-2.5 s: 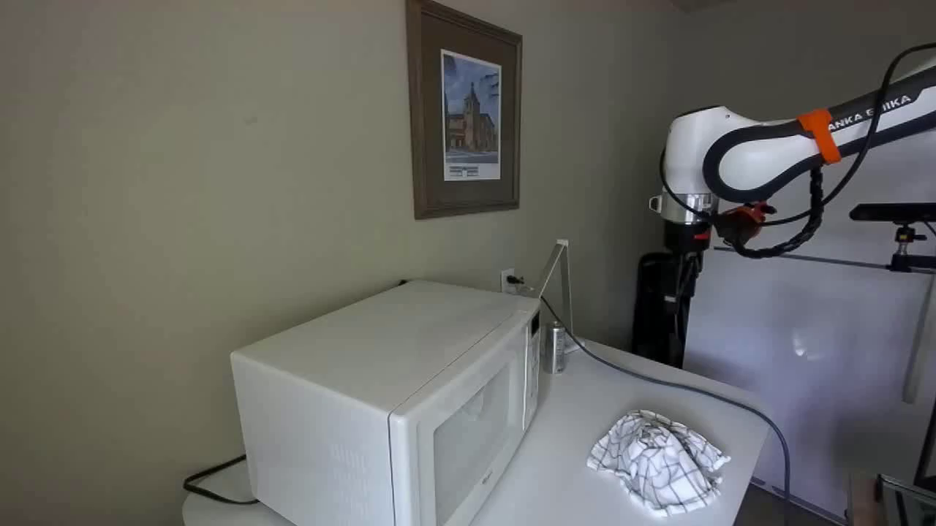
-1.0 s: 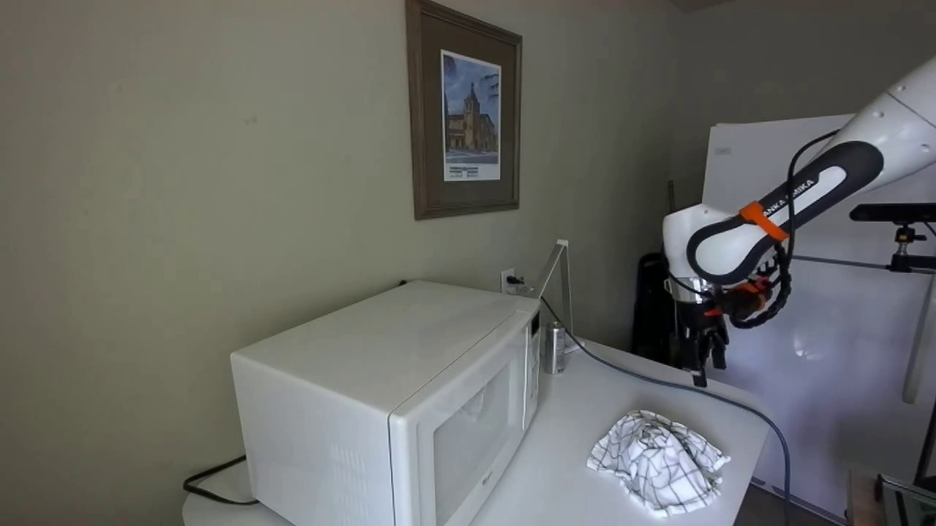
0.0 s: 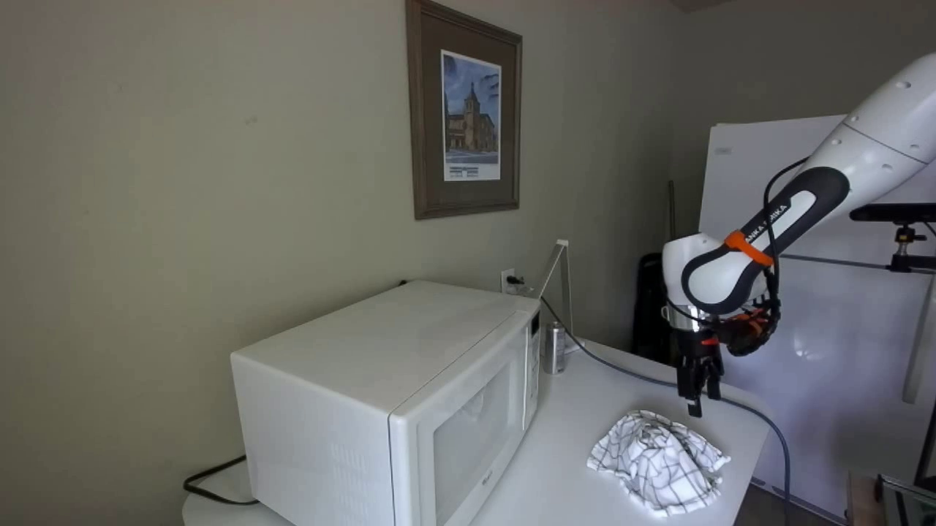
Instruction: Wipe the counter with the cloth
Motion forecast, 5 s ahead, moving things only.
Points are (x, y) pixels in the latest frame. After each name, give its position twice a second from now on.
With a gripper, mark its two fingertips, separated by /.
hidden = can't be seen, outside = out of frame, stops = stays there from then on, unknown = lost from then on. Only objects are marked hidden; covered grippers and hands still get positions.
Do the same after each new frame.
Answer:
white checkered cloth: (658, 462) (658, 462) (658, 462) (657, 463) (651, 457) (639, 437) (628, 414) (615, 381) (632, 378) (654, 392) (643, 394)
gripper: (713, 398)/(697, 415) (690, 436)/(676, 452) (665, 438)/(655, 456) (657, 442)/(649, 458) (659, 460)/(657, 463) (621, 398)/(619, 400) (618, 377)/(617, 380) (611, 350)/(608, 353) (629, 351)/(626, 353) (654, 373)/(651, 375) (663, 390)/(660, 391)

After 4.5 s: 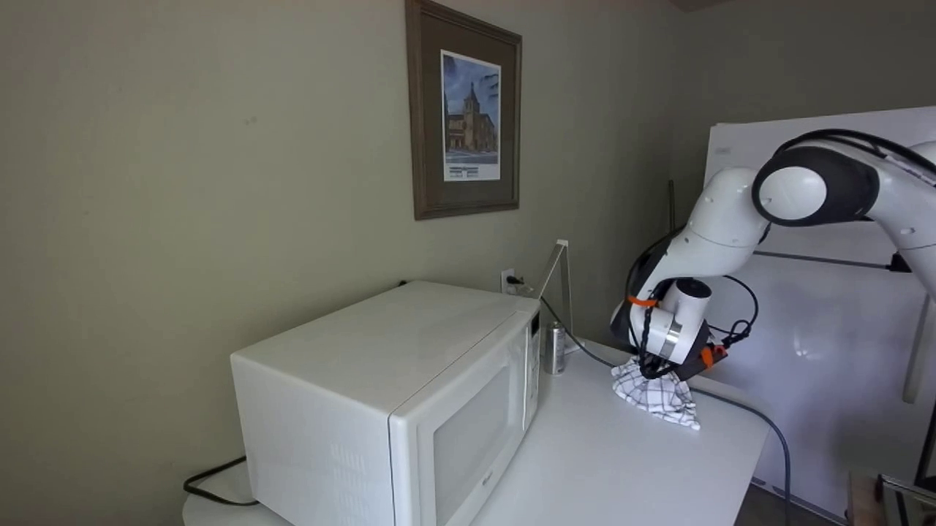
white checkered cloth: (655, 392) (643, 393) (622, 391) (608, 393) (630, 411) (663, 415) (680, 402) (671, 400) (624, 389) (631, 400) (637, 411)
gripper: (652, 371)/(649, 373) (664, 390)/(661, 392) (613, 379)/(611, 381) (606, 384)/(603, 386) (626, 405)/(624, 408) (664, 404)/(661, 406) (678, 384)/(675, 386) (652, 388)/(650, 390) (607, 378)/(603, 379) (594, 385)/(591, 386) (598, 408)/(595, 409)

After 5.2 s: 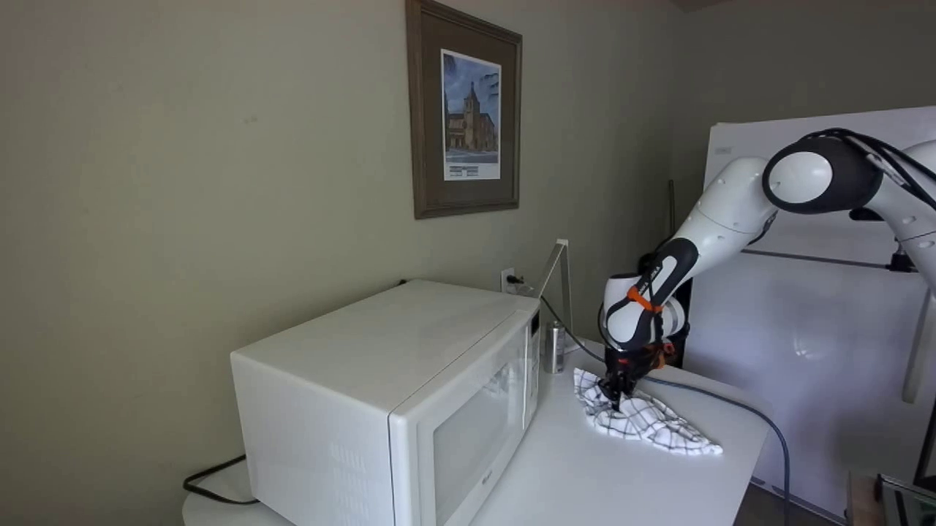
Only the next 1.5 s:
white checkered cloth: (639, 415) (689, 414) stops
gripper: (619, 409)/(616, 410) (684, 396)/(682, 399) (661, 373)/(650, 382) (653, 349)/(635, 363)

